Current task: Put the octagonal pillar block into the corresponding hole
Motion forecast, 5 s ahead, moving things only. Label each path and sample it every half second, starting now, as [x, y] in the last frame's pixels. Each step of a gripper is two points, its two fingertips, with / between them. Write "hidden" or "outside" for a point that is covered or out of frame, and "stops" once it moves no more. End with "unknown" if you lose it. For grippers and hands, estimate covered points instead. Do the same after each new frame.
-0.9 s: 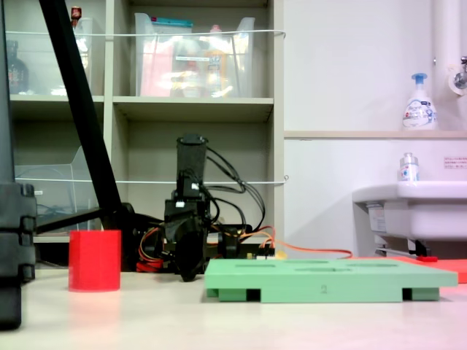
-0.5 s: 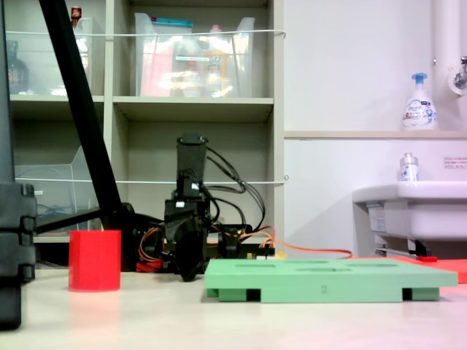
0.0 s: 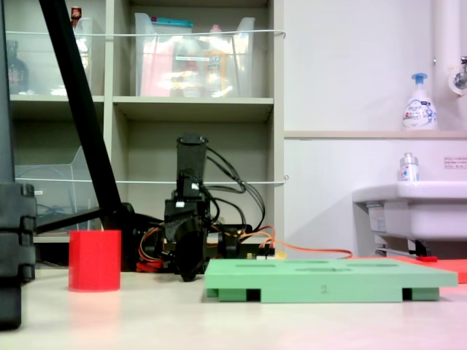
black robot gripper: [186, 279]/[190, 279] [127, 254]/[167, 278] [124, 210]/[169, 225] [87, 189]/[149, 214] [50, 192]/[127, 225] [47, 194]/[126, 227] [55, 194]/[134, 227] [63, 214]/[141, 246] [36, 232]/[129, 262] [62, 246]/[128, 260] [74, 240]/[133, 253]

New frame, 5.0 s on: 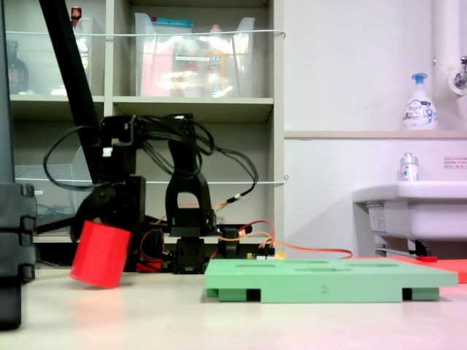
red octagonal pillar block: [101, 254] [180, 221] [251, 210] [310, 232] [336, 240] [362, 248] [373, 258] stops
black robot gripper: [74, 240]/[133, 253] [155, 211]/[209, 218] [225, 204]/[279, 205] [281, 231]/[338, 223] [306, 238]/[363, 227] [331, 244]/[389, 231] [343, 252]/[400, 240] [314, 206]/[396, 202] outside [156, 201]/[193, 240] [180, 264]/[190, 271]

